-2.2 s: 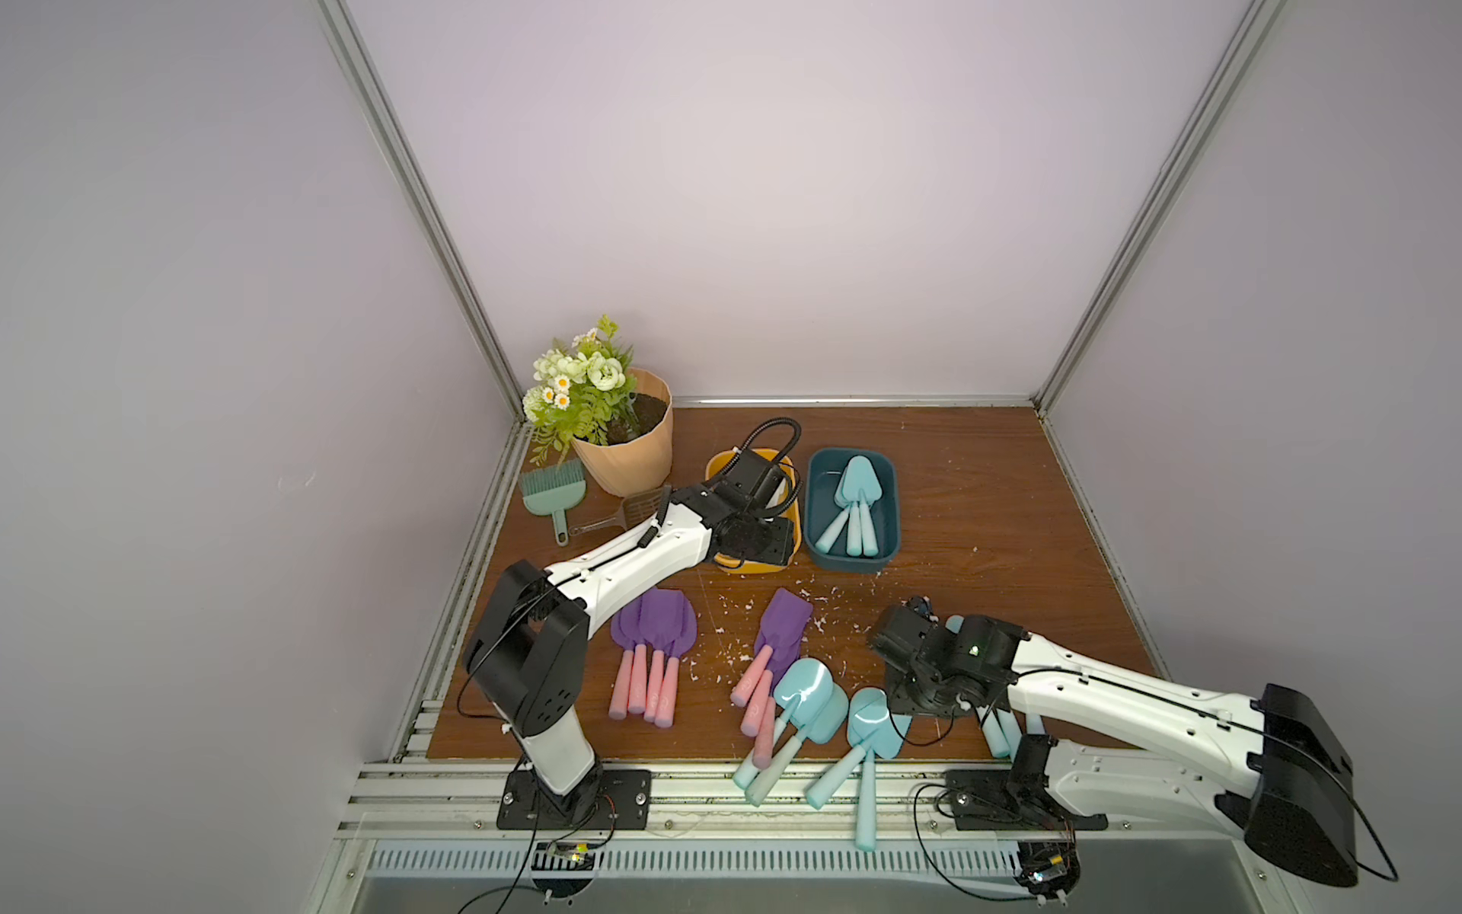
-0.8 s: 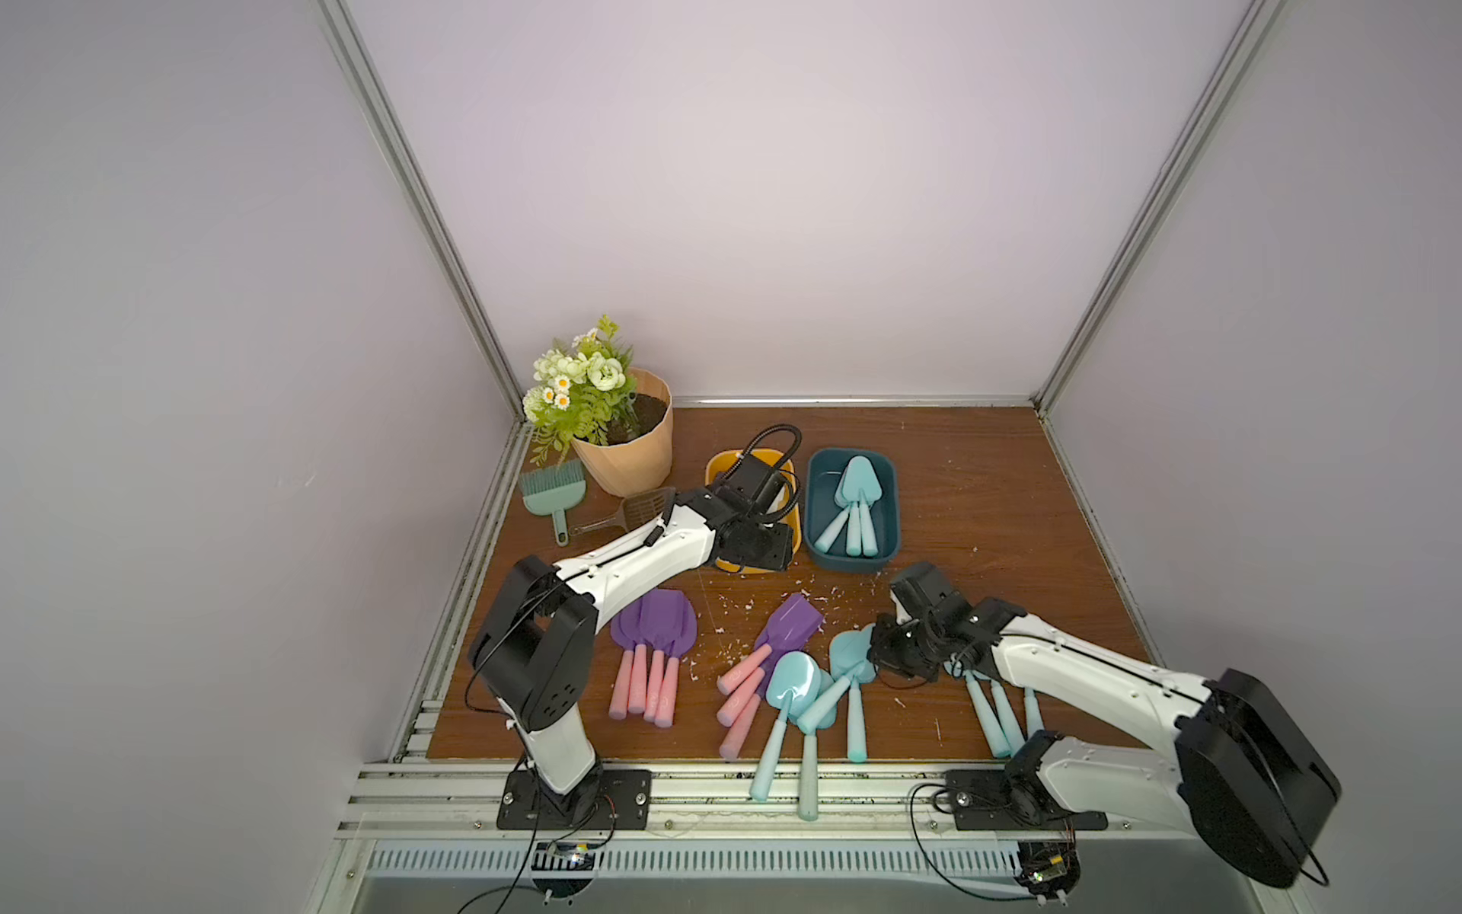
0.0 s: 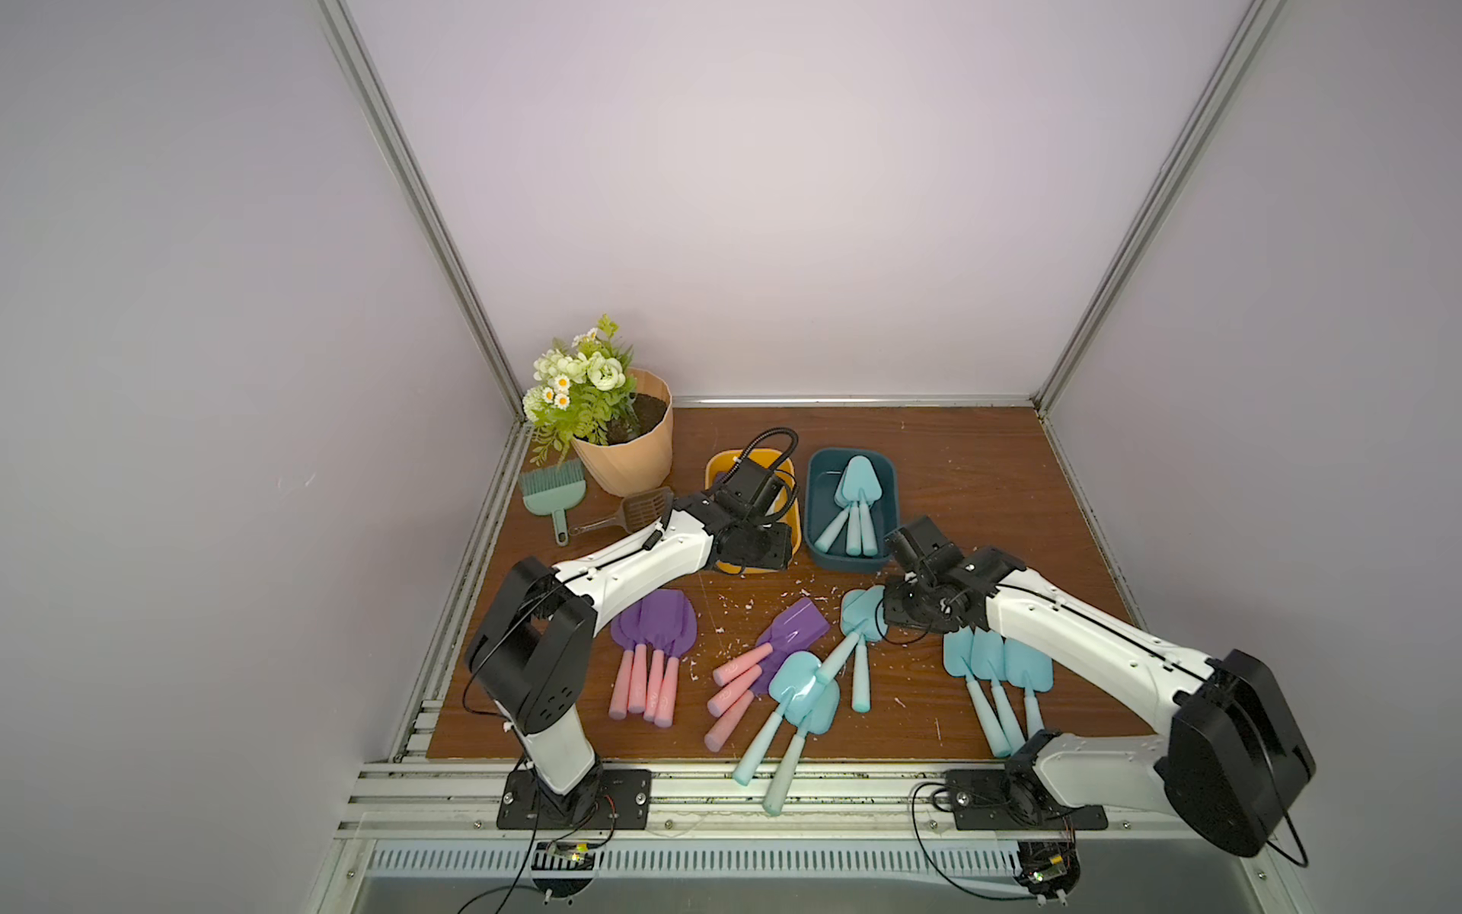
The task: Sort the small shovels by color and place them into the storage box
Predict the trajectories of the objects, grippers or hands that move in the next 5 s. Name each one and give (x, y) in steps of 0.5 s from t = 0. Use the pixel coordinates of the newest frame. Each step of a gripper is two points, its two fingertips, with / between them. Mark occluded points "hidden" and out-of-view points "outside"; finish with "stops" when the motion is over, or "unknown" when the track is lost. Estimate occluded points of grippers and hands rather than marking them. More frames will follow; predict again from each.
light blue shovel: (854, 628) (845, 640) (846, 638) (858, 622) (853, 572) (849, 532) (844, 501) stops
robot's left gripper: (767, 553)/(793, 555) (767, 553)/(793, 555) (762, 554)/(788, 556) (760, 554)/(787, 556) (759, 552)/(786, 553) (739, 556)/(767, 555) (721, 566)/(751, 568) (727, 603)/(757, 609) (734, 652)/(762, 662) (740, 662)/(752, 666) (738, 658)/(748, 662)
robot's right gripper: (887, 610)/(912, 614) (839, 649)/(863, 653) (831, 663)/(854, 667) (848, 661)/(860, 663) (846, 586)/(858, 588) (839, 506)/(849, 509) (834, 519)/(851, 523) (853, 494)/(874, 499) (859, 510)/(880, 515) (863, 521)/(884, 526) (865, 523)/(887, 528)

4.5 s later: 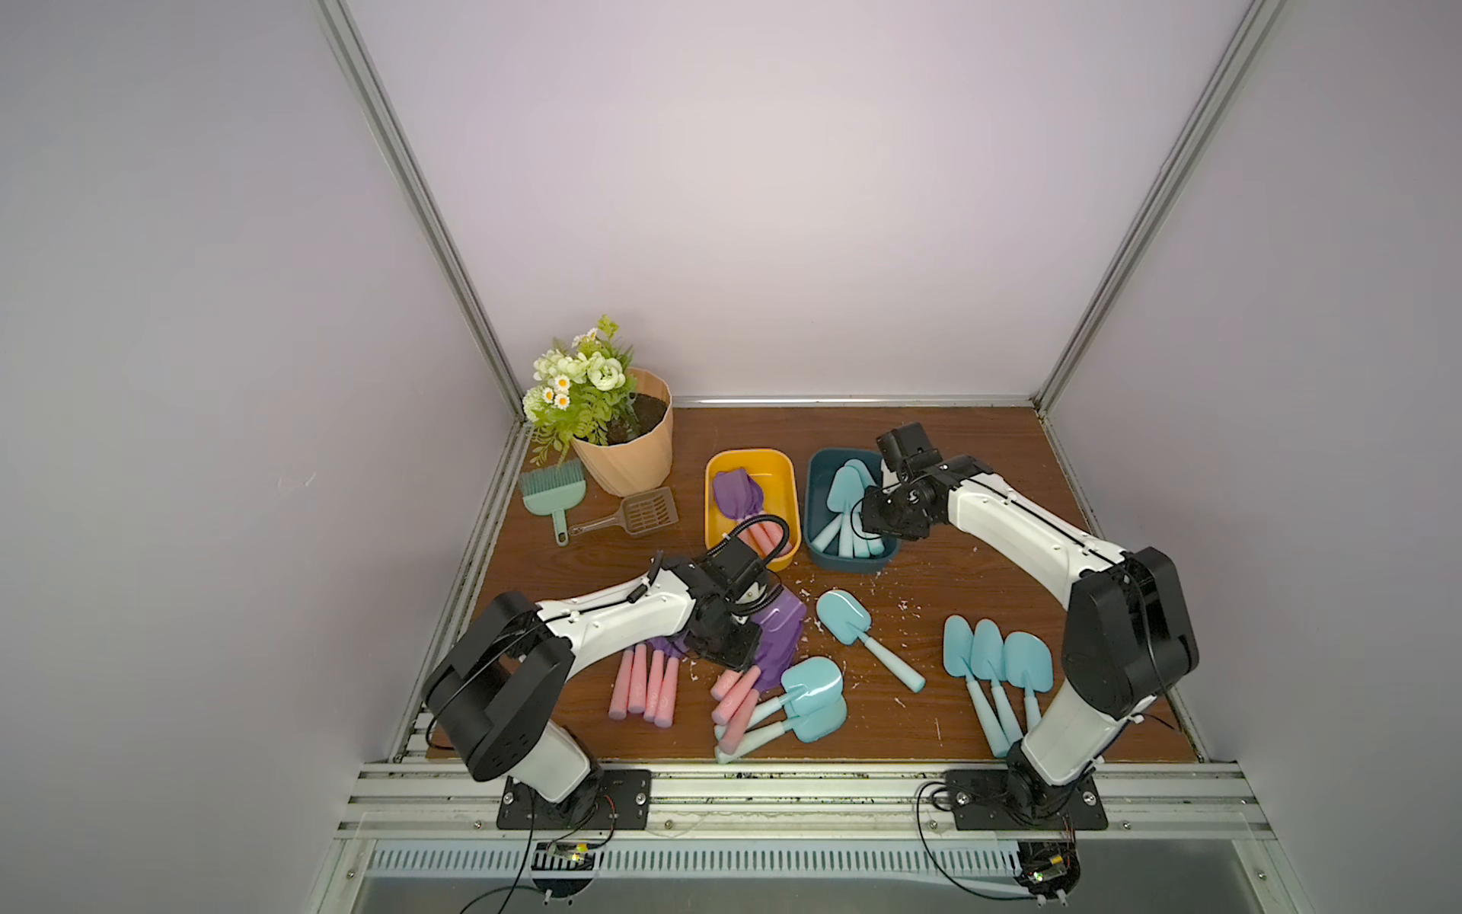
light blue shovel: (863, 633) (863, 633) (863, 633) (863, 633) (863, 633) (863, 633) (863, 633) (870, 631) (900, 601) (908, 569) (869, 536)
purple shovel with pink handle: (763, 635) (761, 627) (773, 593) (760, 540) (744, 502) (738, 511) stops
robot's left gripper: (740, 661)/(753, 666) (738, 659)/(749, 663) (751, 622)/(761, 628) (743, 492)/(753, 492) (739, 521)/(748, 519) (730, 538)/(747, 534) (730, 515)/(753, 510) (732, 521)/(756, 516) (730, 527)/(754, 521) (725, 525)/(749, 519) (711, 542)/(737, 537)
robot's right gripper: (863, 521)/(884, 526) (865, 523)/(886, 528) (865, 524)/(886, 529) (871, 525)/(893, 530) (877, 530)/(899, 535) (878, 561)/(900, 565) (867, 618)/(891, 619) (873, 671)/(897, 668) (892, 663)/(904, 665) (887, 554)/(900, 557) (820, 518)/(831, 520)

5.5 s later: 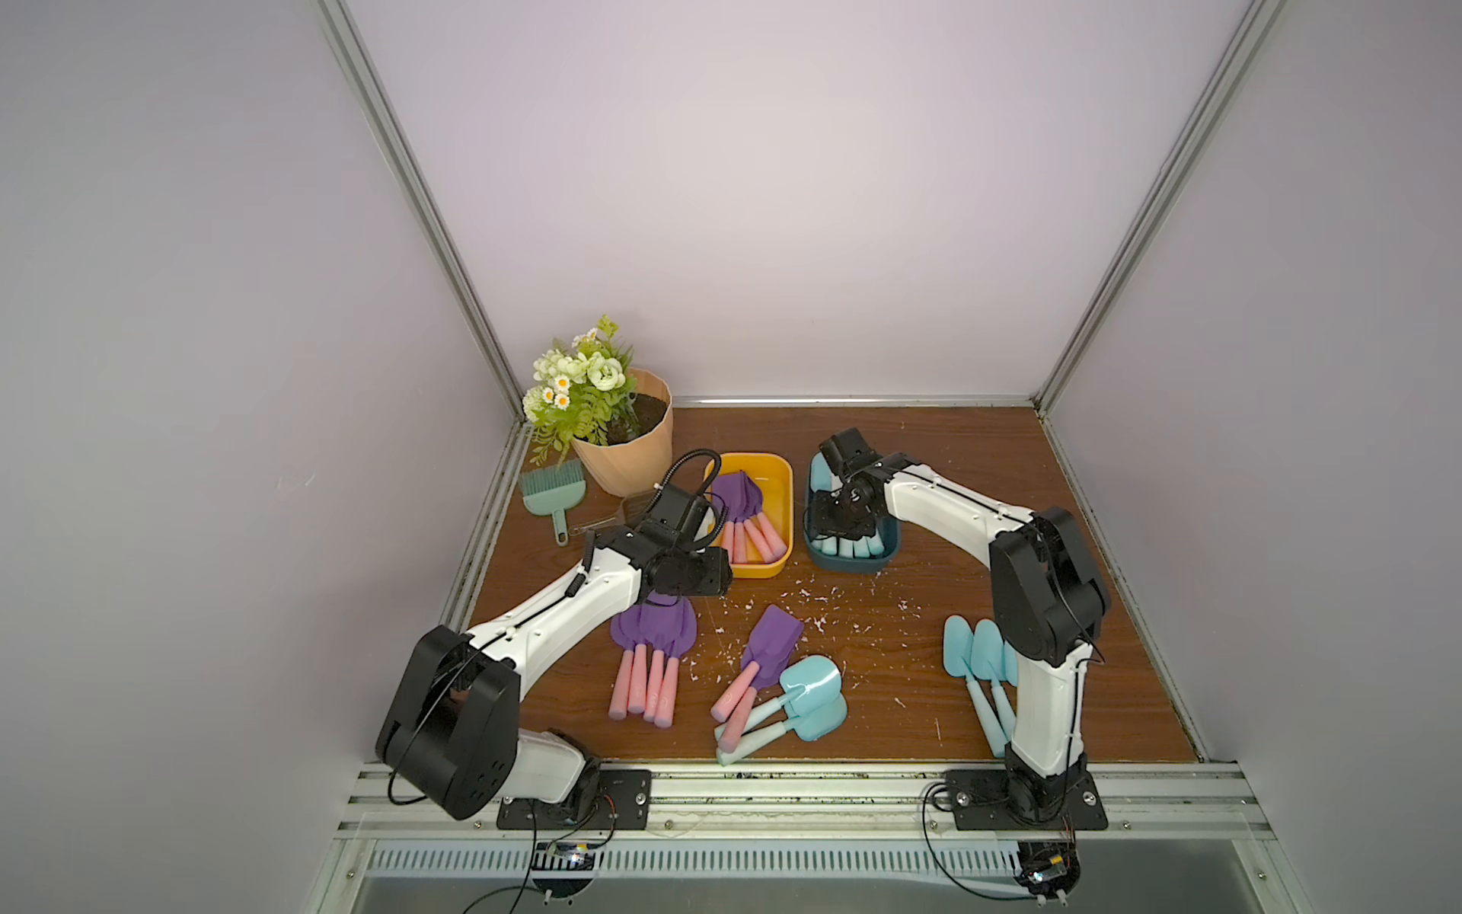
purple shovel with pink handle: (763, 656) (763, 656) (763, 656) (761, 655) (753, 637) (746, 553) (745, 505) stops
robot's left gripper: (708, 580)/(735, 579) (723, 625)/(751, 628) (739, 662)/(766, 671) (735, 680)/(755, 687) (736, 683)/(748, 687) (741, 557)/(754, 560) (742, 542)/(753, 541) (741, 541)/(752, 540) (728, 515)/(754, 512) stops
robot's right gripper: (821, 527)/(833, 529) (819, 528)/(840, 532) (829, 499)/(851, 503) (843, 523)/(865, 528) (845, 519)/(868, 525) (847, 518)/(870, 524) (858, 521)/(882, 526) (868, 546)/(892, 551) (910, 592)/(936, 601) (953, 674)/(982, 685) (953, 681)/(982, 692)

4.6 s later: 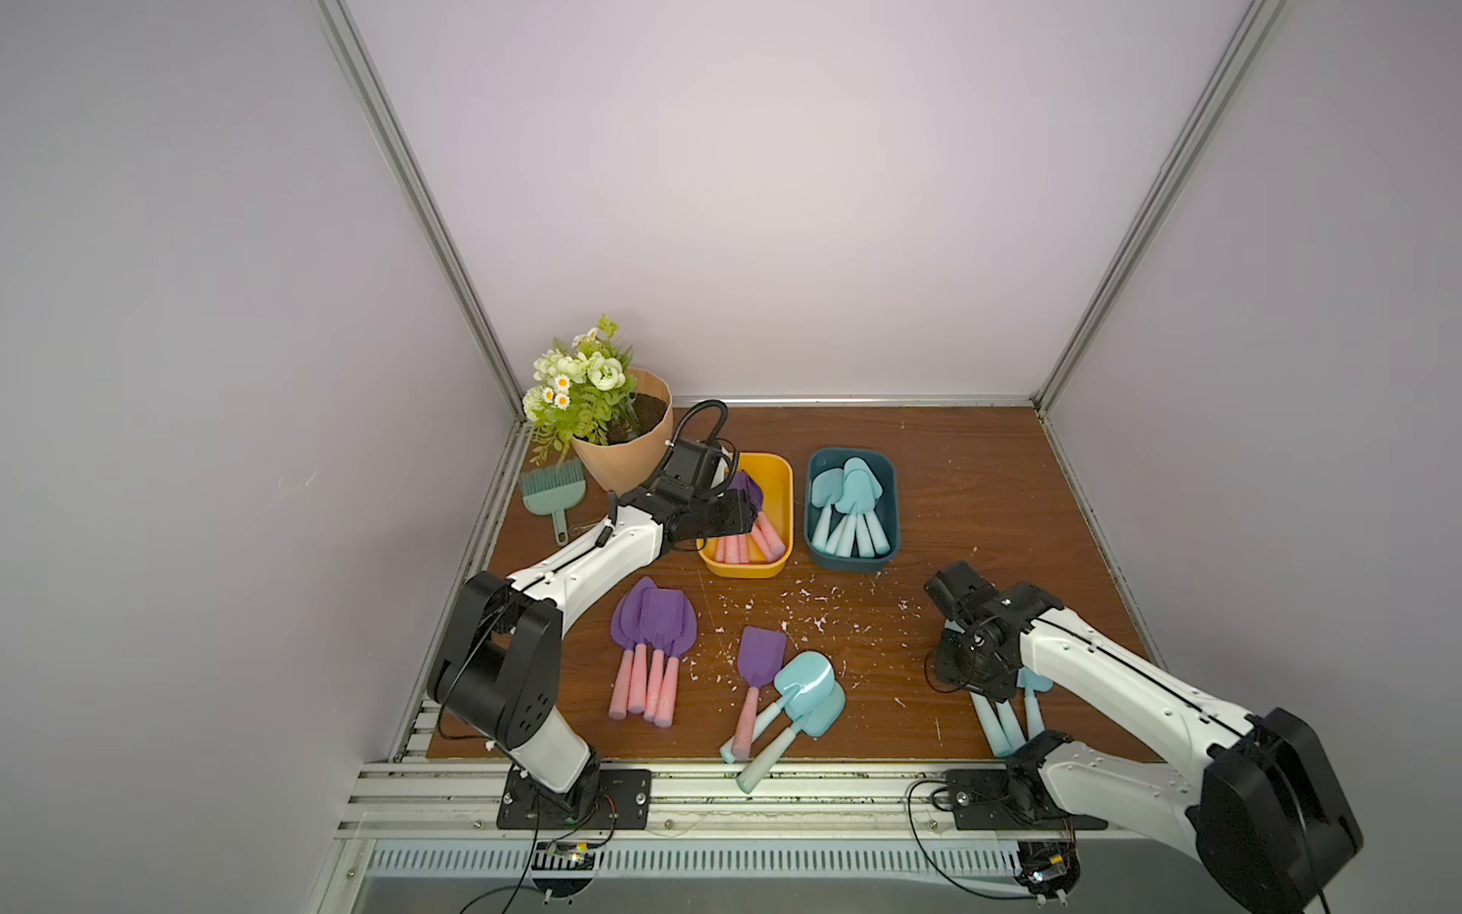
narrow light blue shovel: (971, 679) (962, 676) (930, 633) (884, 498) (878, 501) (873, 505) stops
purple shovel with pink handle: (756, 683) (756, 683) (756, 683) (756, 683) (756, 683) (756, 683) (756, 683) (756, 683) (750, 649) (752, 551) (752, 496)
robot's left gripper: (733, 519)/(759, 515) (730, 523)/(756, 518) (727, 522)/(752, 518) (722, 553)/(748, 551) (704, 580)/(733, 580) (706, 607)/(736, 609) (730, 678)/(761, 689) (736, 701)/(765, 712) (746, 691)/(755, 694) (744, 562)/(754, 564) (751, 514)/(759, 513)
robot's right gripper: (952, 677)/(982, 688) (952, 681)/(975, 690) (924, 639)/(934, 642) (880, 502)/(889, 504) (833, 512)/(841, 514) (830, 502)/(856, 507) (849, 514)/(877, 519) (861, 529)/(889, 534) stops

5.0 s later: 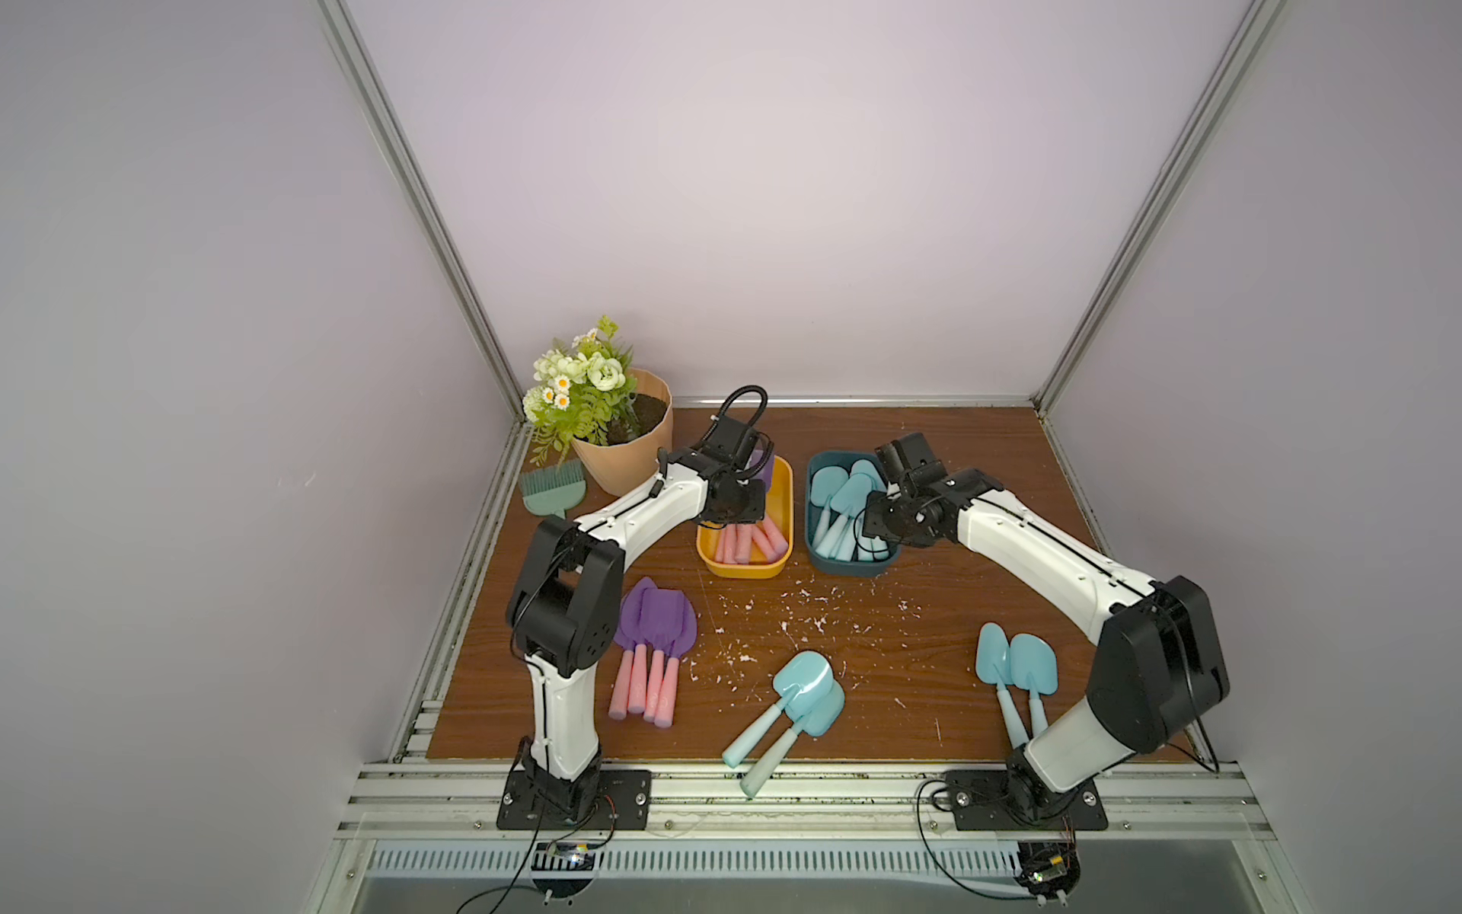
narrow light blue shovel: (998, 681) (998, 681) (997, 682) (995, 683) (985, 678) (967, 651) (947, 625) (943, 621) (943, 623) (953, 635) (939, 567)
robot's left gripper: (751, 514)/(759, 513) (748, 522)/(762, 520) (743, 512)/(765, 509) (739, 523)/(762, 520) (739, 535)/(763, 531) (739, 534)/(762, 530) (744, 537)/(768, 533) stops
robot's right gripper: (866, 522)/(895, 528) (868, 532)/(896, 538) (911, 565)/(944, 578) (987, 616)/(1014, 645) (968, 649)/(991, 677) (939, 603)/(957, 628) (933, 594)/(958, 615) (956, 620)/(984, 639) (946, 628)/(972, 648) (943, 660)/(960, 671) (927, 588)/(938, 594)

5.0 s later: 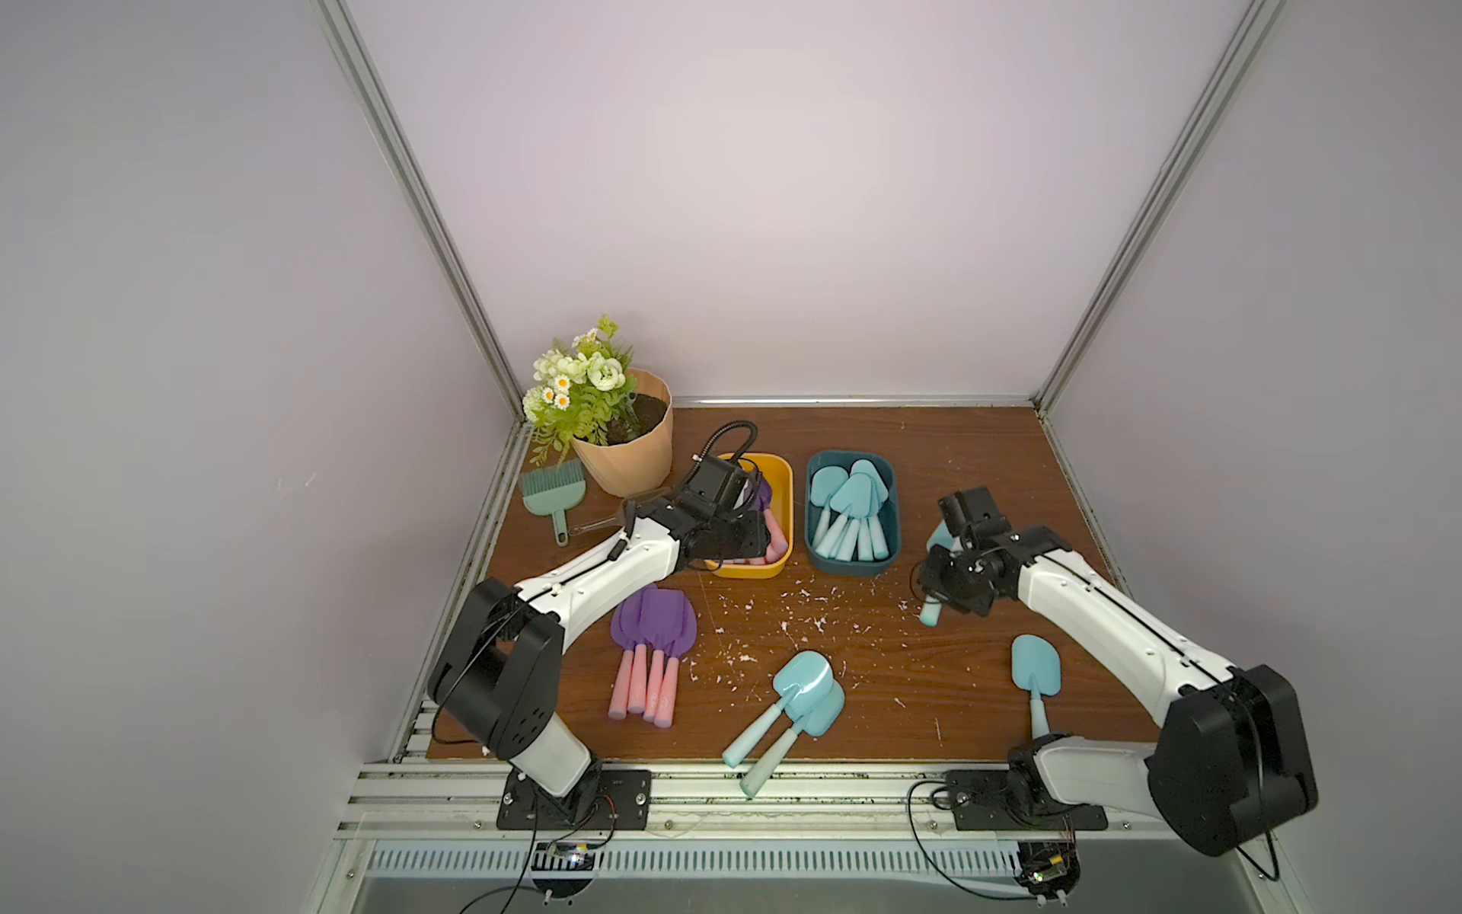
narrow light blue shovel: (939, 567) (854, 496) (859, 508) stops
purple shovel with pink handle: (731, 512) (731, 512) (731, 512) (731, 512) (731, 512) (734, 507) (752, 484) (740, 450) stops
purple shovel with pink handle: (742, 514) (742, 514) (742, 514) (742, 514) (742, 514) (745, 508) (756, 480) (747, 448) stops
purple shovel with pink handle: (745, 512) (745, 512) (745, 512) (745, 512) (745, 512) (746, 507) (754, 482) (742, 446) stops
purple shovel with pink handle: (674, 651) (674, 651) (674, 651) (675, 651) (685, 651) (711, 634) (749, 560) (742, 542) (754, 462) (746, 453) (742, 450)
yellow storage box: (745, 514) (745, 514) (745, 514) (745, 514) (745, 514) (747, 509) (756, 484) (745, 450) stops
robot's left gripper: (749, 543)/(773, 540) (724, 566)/(749, 565) (708, 585)/(738, 584) (672, 670)/(702, 668) (680, 690)/(706, 687) (708, 690)/(721, 690) (743, 594)/(755, 594) (741, 577)/(752, 576) (754, 496)/(765, 495) (756, 474)/(765, 470) (739, 492)/(763, 484)
robot's right gripper: (927, 588)/(938, 594) (853, 517)/(863, 521) (841, 527)/(865, 534) (850, 513)/(875, 521) (851, 519)/(877, 527) (851, 529)/(877, 537) (857, 529)/(883, 538) (867, 540)/(894, 548) (866, 535)/(893, 544) (876, 536)/(903, 543) (880, 547)/(907, 554)

